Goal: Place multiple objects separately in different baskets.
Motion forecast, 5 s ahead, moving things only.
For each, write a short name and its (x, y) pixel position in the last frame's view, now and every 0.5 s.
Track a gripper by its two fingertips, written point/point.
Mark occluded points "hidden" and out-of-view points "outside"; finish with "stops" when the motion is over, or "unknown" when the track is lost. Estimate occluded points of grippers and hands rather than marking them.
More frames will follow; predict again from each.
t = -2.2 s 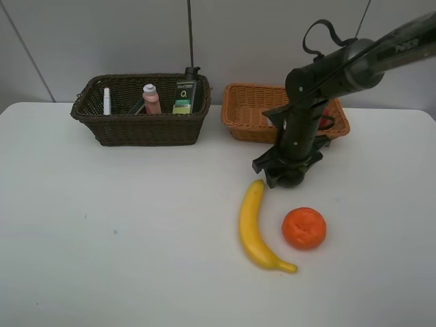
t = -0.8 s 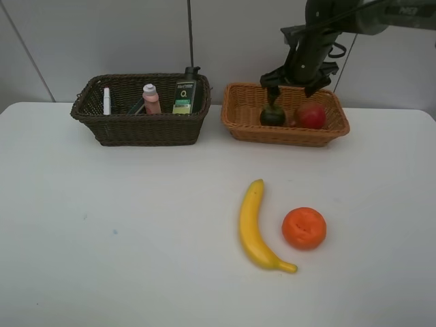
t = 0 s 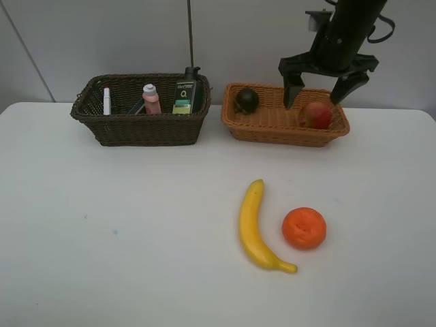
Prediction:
orange: (304, 228) (304, 228) (304, 228) (304, 228) (304, 228) (304, 230) (310, 209) (288, 134) (273, 108) (286, 107) (286, 107)
black robot gripper: (287, 108)/(334, 104) (293, 175)/(343, 167) (280, 232)/(328, 213) (282, 241)/(328, 219) (278, 249)/(327, 227) (284, 248)/(323, 228) (287, 226)/(330, 204) (269, 147)/(312, 131) (262, 114)/(301, 106) (262, 128)/(304, 122) (242, 149)/(290, 148)

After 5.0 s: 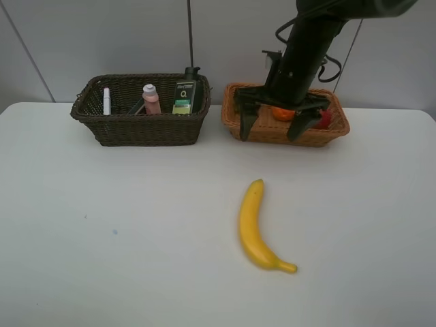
yellow banana: (256, 233) (256, 233) (256, 233) (256, 233) (255, 233) (250, 232) (256, 192) (269, 131) (305, 90) (281, 110) (276, 108)
black robot gripper: (244, 141)/(291, 141) (226, 240)/(280, 222) (203, 243)/(255, 225) (208, 244)/(257, 224) (214, 250)/(262, 228) (217, 251)/(257, 232) (235, 211)/(266, 197) (255, 152)/(283, 139) (291, 105)/(313, 97) (276, 108)/(313, 98) (309, 95)/(353, 89)

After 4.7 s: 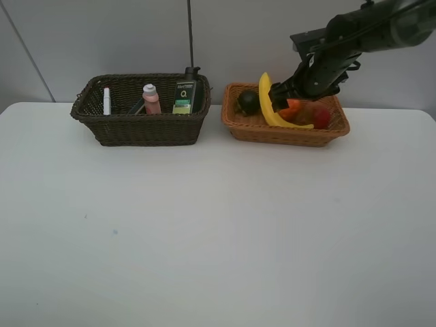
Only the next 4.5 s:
black robot gripper: (277, 112)/(314, 101) (334, 81)/(384, 79) (392, 93)/(424, 93) outside outside outside outside outside outside outside

